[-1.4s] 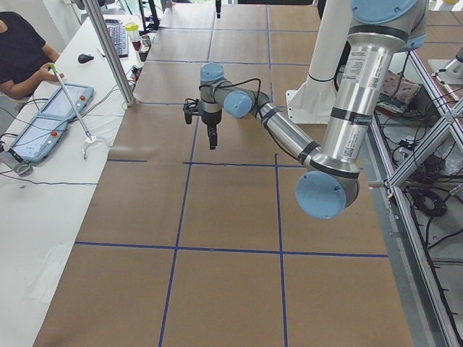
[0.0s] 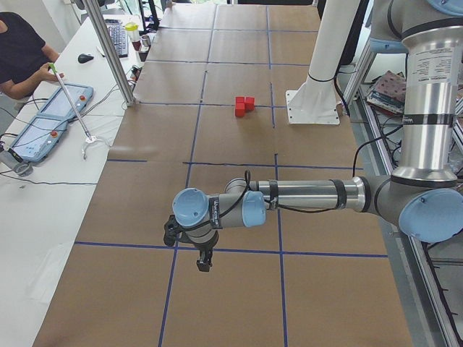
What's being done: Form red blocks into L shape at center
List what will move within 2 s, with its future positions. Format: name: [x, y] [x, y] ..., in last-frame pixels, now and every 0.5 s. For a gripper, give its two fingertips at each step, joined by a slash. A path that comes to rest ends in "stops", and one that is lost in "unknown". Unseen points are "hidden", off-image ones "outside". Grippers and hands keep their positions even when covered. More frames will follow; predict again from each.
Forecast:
robot's left gripper: [209, 264]/[214, 237] [209, 259]/[213, 232] [211, 258]/[215, 231] [214, 257]/[218, 230] [213, 254]/[217, 227]

